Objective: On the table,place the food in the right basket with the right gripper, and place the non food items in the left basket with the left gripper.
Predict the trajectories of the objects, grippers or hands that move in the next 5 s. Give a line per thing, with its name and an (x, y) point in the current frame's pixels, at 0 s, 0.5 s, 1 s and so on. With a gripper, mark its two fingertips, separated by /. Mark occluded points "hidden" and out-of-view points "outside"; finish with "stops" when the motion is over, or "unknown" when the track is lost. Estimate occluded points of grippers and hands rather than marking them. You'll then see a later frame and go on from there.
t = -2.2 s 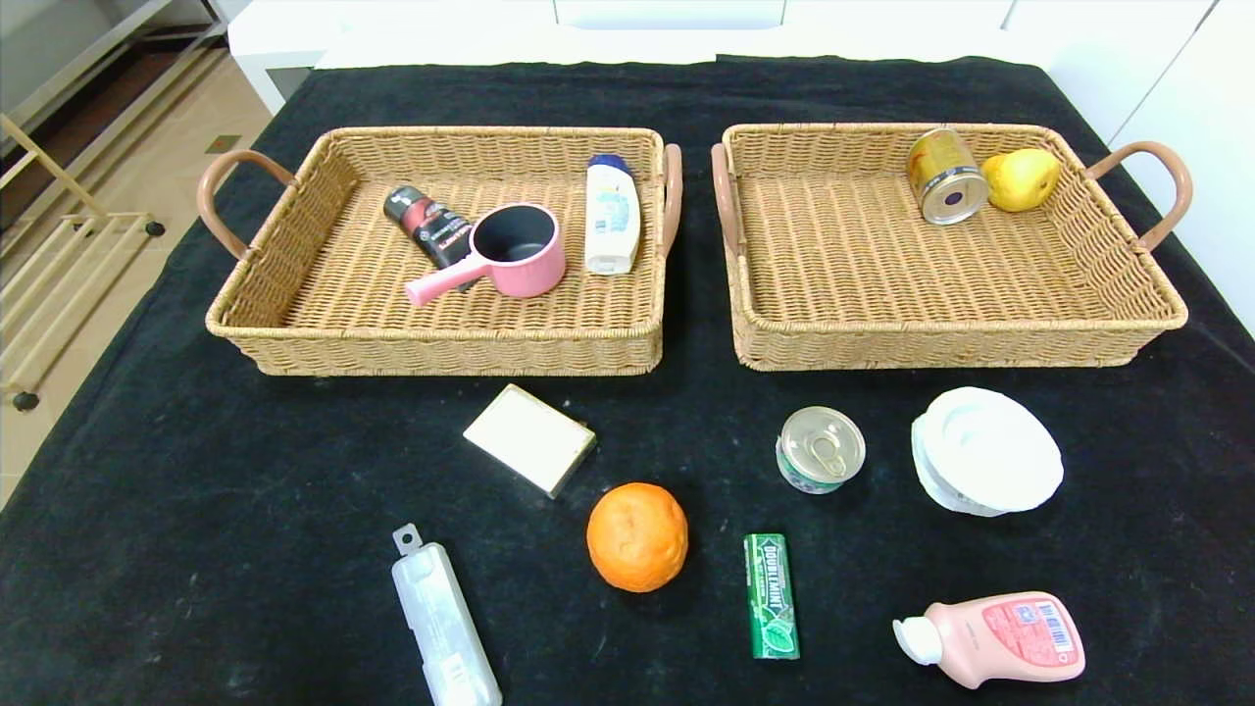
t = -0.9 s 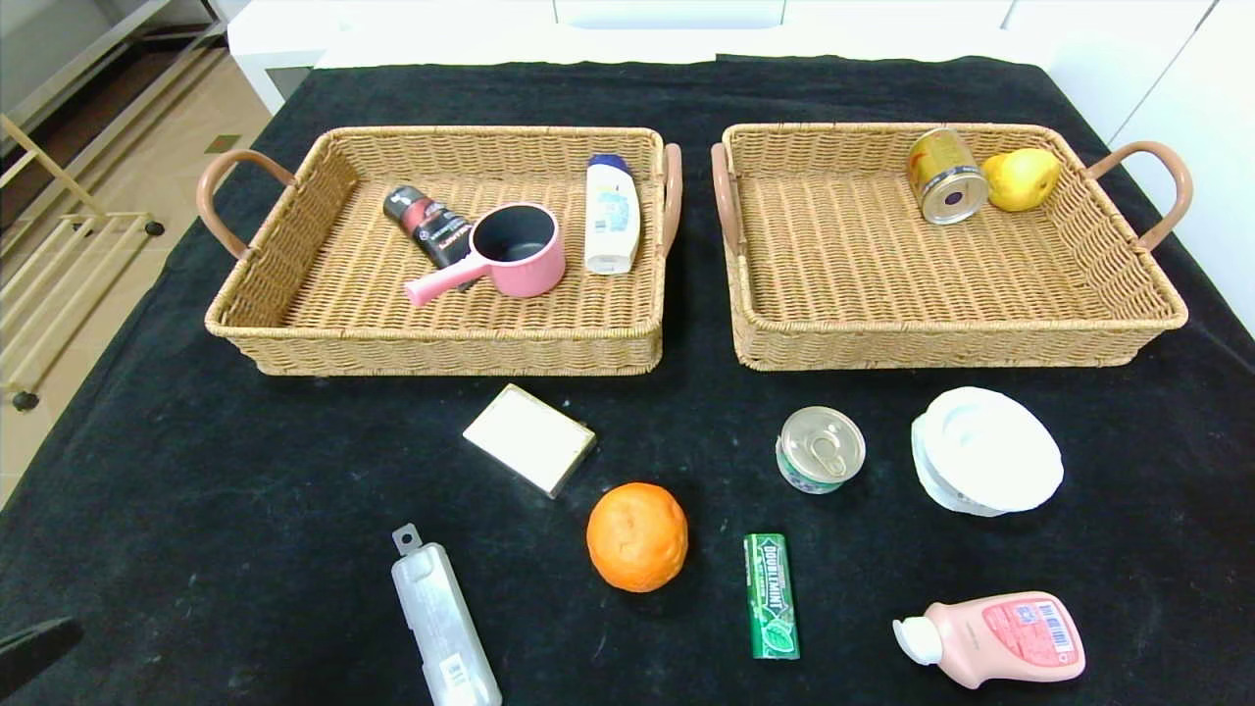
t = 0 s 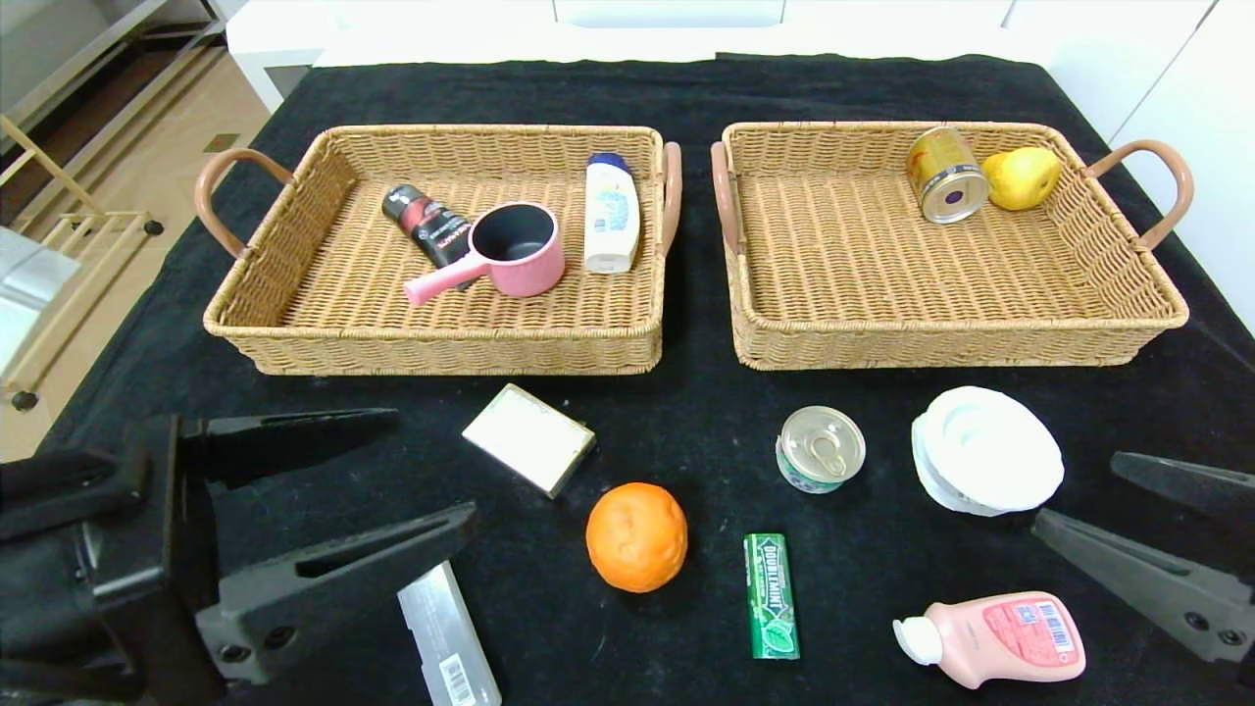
white bowl: (986, 451) (986, 451) (986, 451) (986, 451) (987, 451) (988, 453) (990, 454) (993, 456) (994, 457) (1006, 454) (1030, 433)
robot's left gripper: (399, 425)/(466, 525) (412, 453)/(484, 548) (398, 448)/(471, 539) (392, 444)/(469, 528) (395, 449)/(472, 533) (397, 455)/(475, 540) (394, 454)/(472, 539) (398, 460)/(475, 546) (403, 466)/(481, 551) stops
robot's right gripper: (1047, 518)/(1121, 462) (1032, 517)/(1112, 466) (1034, 457)/(1143, 439) (1029, 421)/(1152, 445) (1001, 442)/(1120, 465) (991, 442)/(1106, 466) (1007, 454)/(1077, 468) (1019, 466)/(1056, 473) (1019, 472)/(1055, 479) (1033, 463)/(1063, 470) (1058, 431)/(1089, 438)

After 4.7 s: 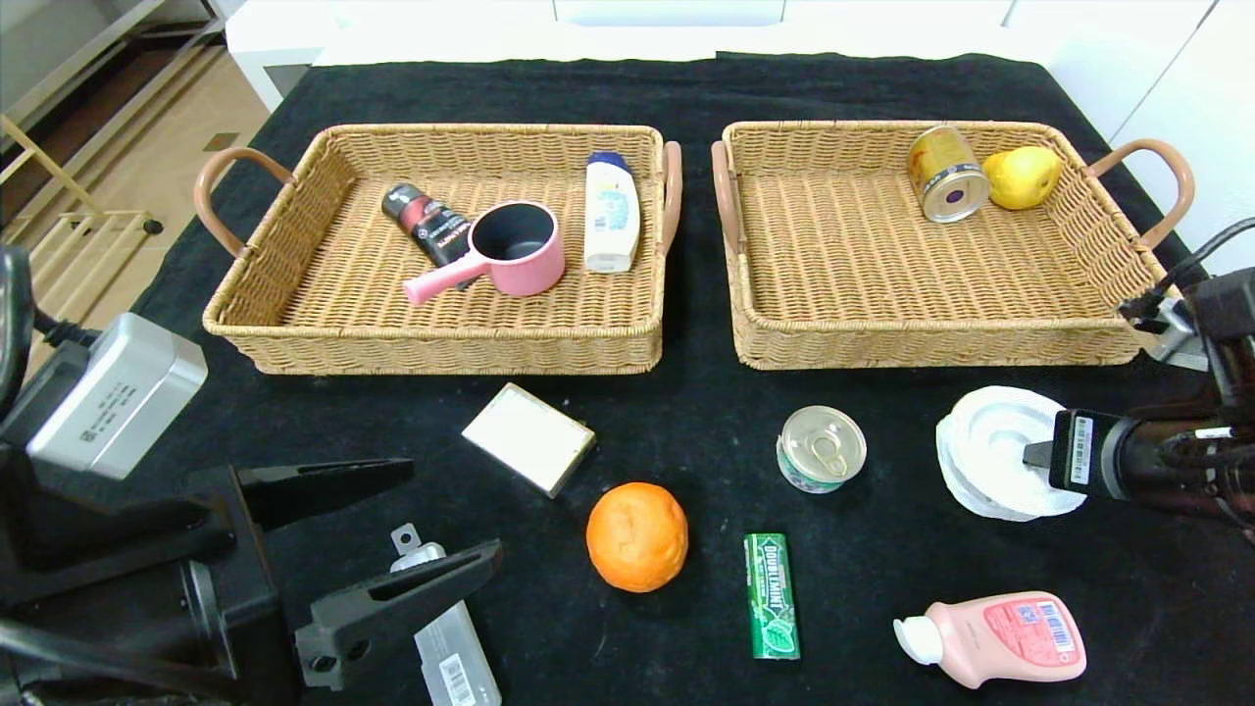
white bowl: (1012, 453) (1031, 429) (1013, 437) (941, 516) (850, 585) (769, 575) (716, 441) (689, 398) (695, 390) (700, 383) (694, 392)
robot's left gripper: (409, 471)/(486, 556) (409, 471)/(486, 556) (409, 471)/(486, 556) (408, 468)/(490, 546) (416, 463)/(502, 530) (409, 455)/(496, 518) (402, 439)/(489, 499) (411, 426)/(498, 485) stops
robot's right gripper: (1040, 452)/(1070, 459) (1066, 427)/(1098, 433) (1031, 430)/(1062, 433) (958, 523)/(988, 516) (868, 645)/(898, 625) (786, 559)/(818, 545) (730, 416)/(761, 412) (711, 391)/(740, 388) (719, 377)/(746, 376) (723, 379)/(750, 378) (709, 382)/(763, 380)

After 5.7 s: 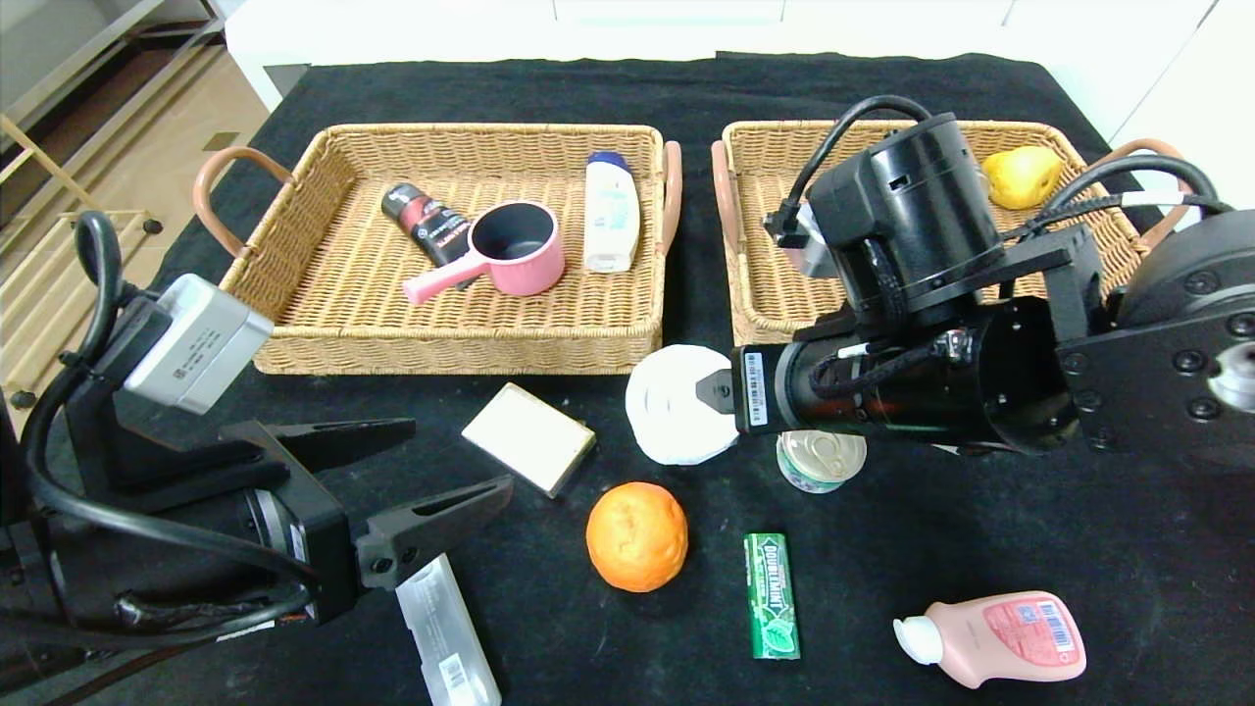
short pull-tab tin can: (820, 449) (820, 449) (820, 449) (820, 449) (820, 449) (820, 449) (820, 450) (821, 451) (833, 447) (894, 415) (906, 368)
robot's right gripper: (708, 389)/(803, 383) (759, 391)/(871, 382) (762, 401)/(876, 406) (772, 403)/(884, 412) (777, 416)/(885, 425) (782, 433)/(873, 437) (786, 441)/(861, 445) (786, 443)/(860, 447) (797, 426)/(878, 431) (850, 395)/(939, 398) (897, 338)/(988, 341)

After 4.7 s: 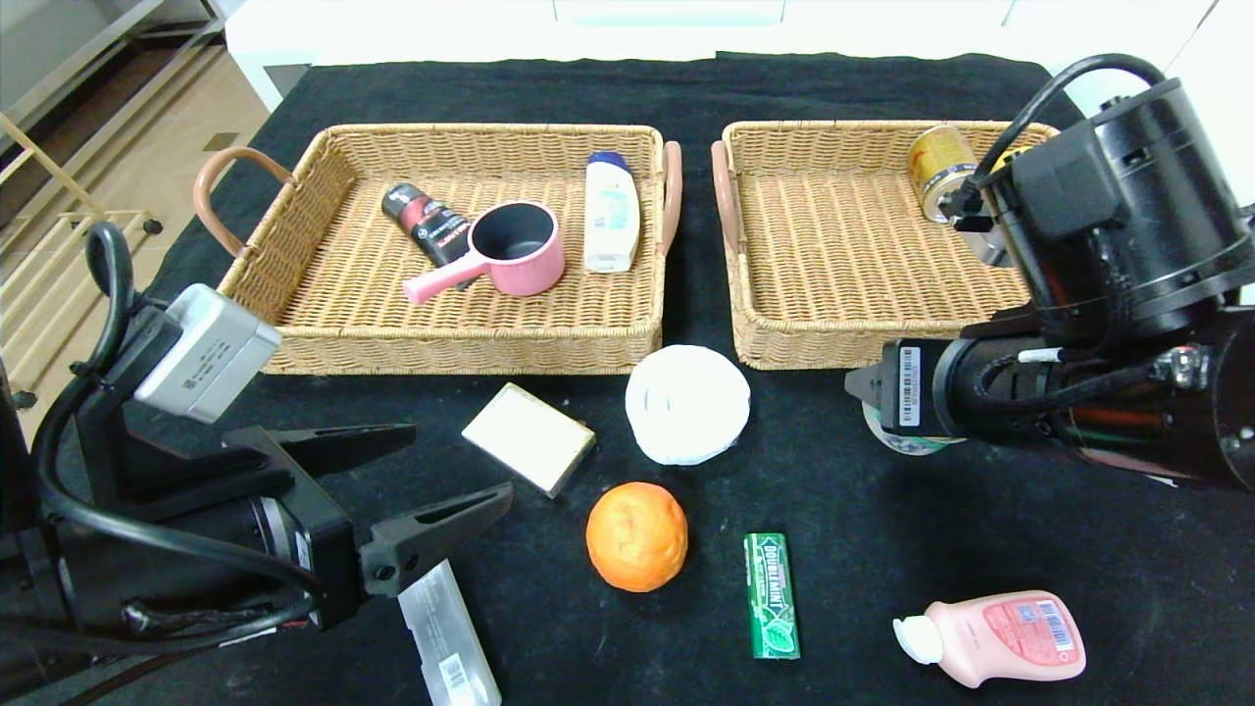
short pull-tab tin can: (914, 404) (902, 350) (890, 296) (874, 261) (845, 293) (833, 294) stops
robot's left gripper: (411, 434)/(499, 495) (407, 429)/(496, 491) (398, 421)/(487, 483) (386, 414)/(476, 474) (384, 413)/(474, 473) (386, 415)/(476, 475) (386, 415)/(476, 475) (384, 414)/(474, 473) (384, 413)/(474, 472) (375, 407)/(466, 466) (374, 407)/(465, 465)
robot's right gripper: (864, 379)/(954, 382) (901, 316)/(991, 320) (875, 249)/(958, 254) (835, 234)/(911, 237) (823, 242)/(912, 246) (820, 243)/(921, 246) (812, 325)/(928, 319) (774, 457)/(899, 443) (735, 527)/(861, 502) (715, 565)/(836, 538) (711, 576)/(830, 548)

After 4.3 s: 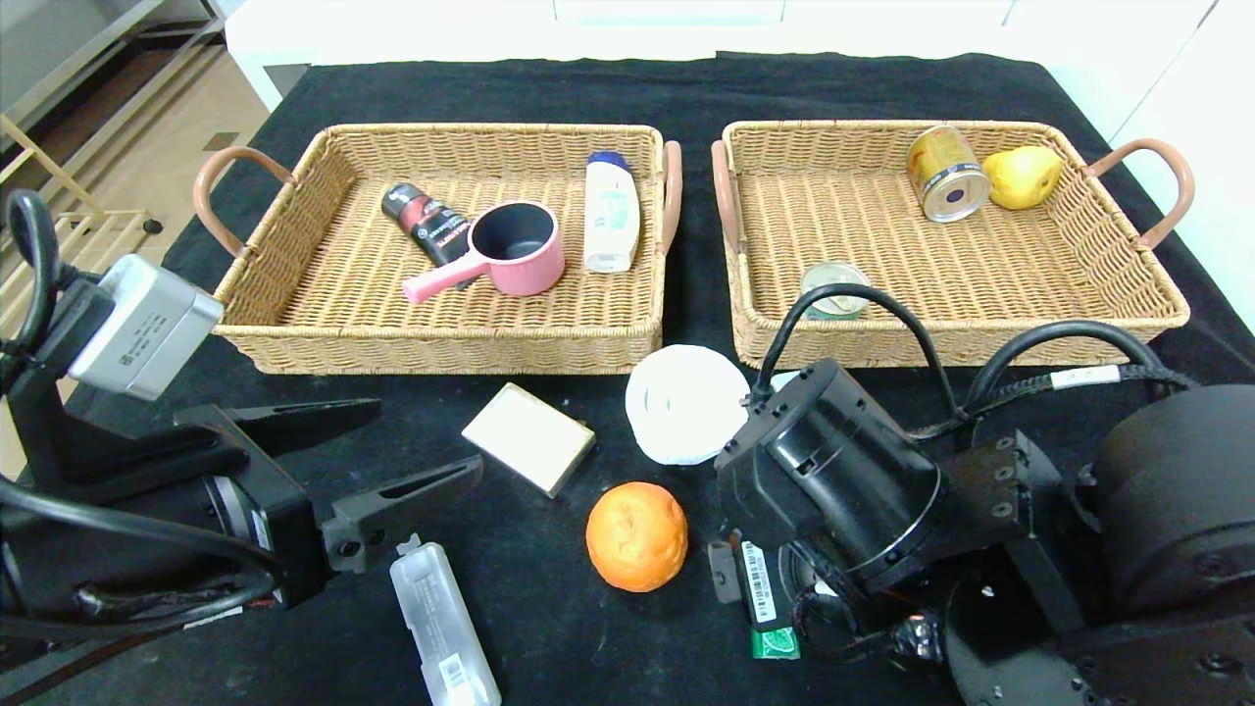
green gum pack: (771, 596) (771, 596) (771, 596) (774, 596) (796, 576) (823, 551) (857, 459) (869, 334) (851, 257) (821, 226) (786, 264)
robot's right gripper: (721, 551)/(844, 526) (712, 573)/(832, 545) (733, 574)/(809, 556) (755, 574)/(793, 565) (757, 575)/(795, 565) (789, 540)/(830, 531) (831, 430)/(873, 423) (846, 312)/(887, 308) (828, 220)/(865, 221) (809, 205)/(843, 208) (782, 213)/(856, 219)

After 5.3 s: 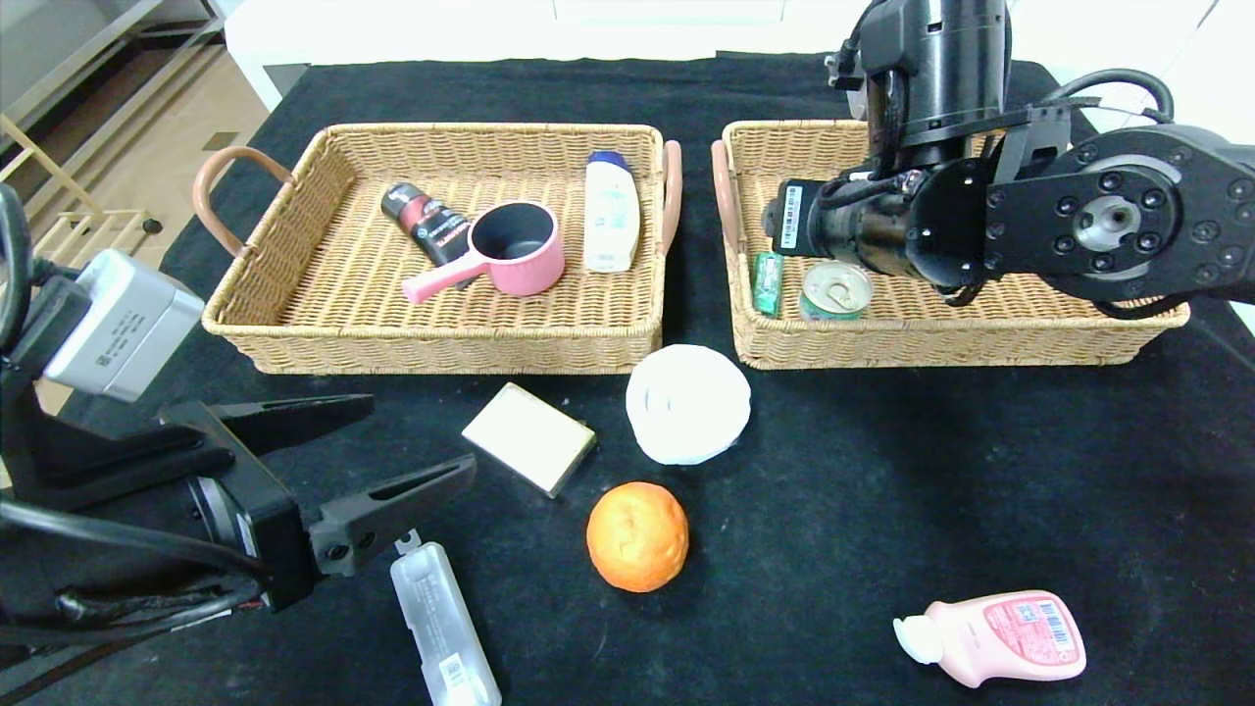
robot's left gripper: (371, 405)/(462, 468) (371, 407)/(463, 471) (345, 383)/(440, 438) (326, 370)/(423, 420) (307, 344)/(408, 391) (305, 345)/(405, 391) (305, 346)/(406, 392) (306, 348)/(406, 395) (307, 349)/(407, 397) (310, 351)/(410, 398) (320, 358)/(419, 404)
robot's right gripper: (772, 214)/(858, 221) (747, 256)/(852, 257) (703, 367)/(836, 360) (603, 496)/(753, 464) (574, 536)/(712, 504) (579, 525)/(710, 498) (574, 534)/(702, 506) (590, 536)/(678, 517) (593, 538)/(678, 519) (593, 536)/(681, 516) (620, 487)/(718, 468)

